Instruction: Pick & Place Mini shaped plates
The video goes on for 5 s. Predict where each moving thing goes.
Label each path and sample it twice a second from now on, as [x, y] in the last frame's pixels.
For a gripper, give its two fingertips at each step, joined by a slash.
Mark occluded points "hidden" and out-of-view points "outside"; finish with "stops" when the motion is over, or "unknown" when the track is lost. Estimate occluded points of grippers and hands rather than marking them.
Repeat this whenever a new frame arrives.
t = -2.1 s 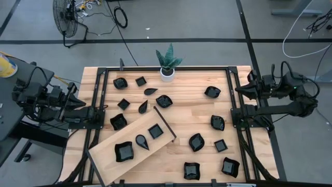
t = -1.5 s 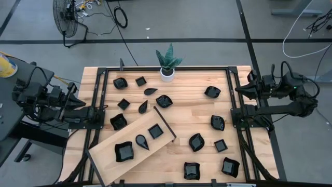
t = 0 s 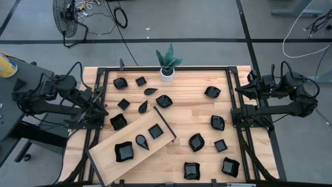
black wavy square plate: [124, 152] [124, 152] [124, 152] [124, 152] [124, 152] [124, 152] [124, 152] [124, 152] [122, 151] [118, 154] [113, 157]
robot's left gripper: [109, 115]/[109, 115] [115, 125]/[114, 125] [117, 139]/[117, 139] [114, 150]/[114, 150] [112, 152]/[112, 153] [117, 152]/[116, 152] [119, 152]/[119, 152] [121, 152]/[121, 152] [118, 155]/[117, 155] [113, 159]/[113, 159] [107, 162]/[106, 162]

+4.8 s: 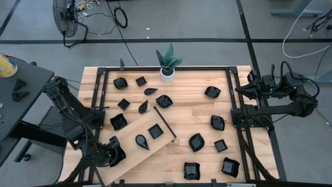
black wavy square plate: [115, 156] [110, 159] [106, 161] stops
robot's left gripper: [109, 161]/[109, 161] [104, 164]/[104, 164] [99, 166]/[99, 166] [103, 163]/[103, 163] [117, 153]/[117, 153] [132, 140]/[131, 141] [134, 134]/[134, 135] [135, 133]/[135, 134] [137, 121]/[137, 121] [134, 100]/[134, 101] [134, 87]/[134, 88]

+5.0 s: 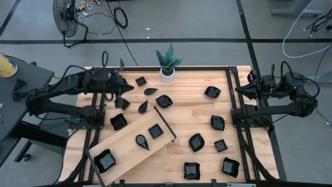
robot's left gripper: [134, 87]/[134, 88] [130, 75]/[132, 78] [129, 70]/[133, 76] [130, 71]/[133, 76] [131, 71]/[134, 77] [143, 75]/[145, 80] [152, 83]/[154, 87] [157, 89]/[159, 94] [158, 93]/[160, 98] [158, 98]/[160, 103] [158, 98]/[160, 102]
robot's right gripper: [234, 90]/[234, 90] [237, 86]/[237, 86] [232, 69]/[232, 68] [205, 76]/[209, 72] [190, 85]/[194, 81] [193, 85]/[196, 81] [197, 79]/[199, 75] stops

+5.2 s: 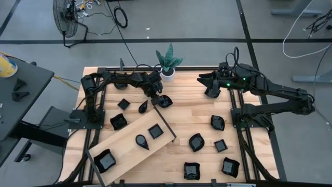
black leaf-shaped plate: [164, 101] [164, 102] [165, 102] [166, 101] [166, 97] [164, 92] [155, 100] [139, 123] [129, 138] [125, 145] [125, 149]
robot's left gripper: [158, 98]/[160, 102] [158, 99]/[159, 101] [159, 100]/[159, 100] [160, 99]/[160, 99] [160, 94]/[160, 94] [157, 83]/[157, 83] [148, 94]/[148, 94] [131, 116]/[131, 116] [124, 131]/[124, 131] [123, 136]/[123, 136] [123, 139]/[123, 139]

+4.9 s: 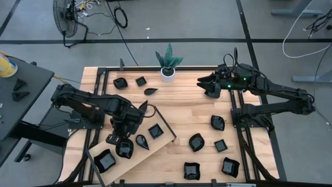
robot's left gripper: [123, 139]/[123, 139] [123, 139]/[123, 139] [124, 138]/[123, 140] [123, 135]/[121, 138] [126, 110]/[125, 114] [123, 107]/[123, 110] [119, 108]/[120, 115] [120, 109]/[122, 115] [120, 109]/[124, 114] [125, 110]/[127, 116] [126, 108]/[124, 115]

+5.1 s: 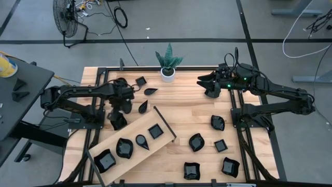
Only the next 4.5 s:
black wavy square plate: [118, 122] [118, 122] [118, 122] [118, 122] [114, 119] [113, 118] [118, 111] [126, 109] [127, 126] [115, 146]
robot's left gripper: [124, 109]/[120, 115] [122, 111]/[119, 116] [121, 112]/[118, 117] [121, 114]/[119, 117] [119, 115]/[119, 115] [119, 114]/[119, 114] [124, 105]/[124, 105] [132, 100]/[132, 100] [133, 120]/[133, 120] [122, 140]/[122, 140]
robot's right gripper: [197, 82]/[198, 78] [197, 82]/[198, 78] [197, 83]/[198, 78] [197, 83]/[198, 79] [197, 83]/[198, 79] [197, 83]/[198, 79] [197, 83]/[198, 78] [197, 83]/[198, 79] [197, 88]/[197, 83] [197, 90]/[197, 86]

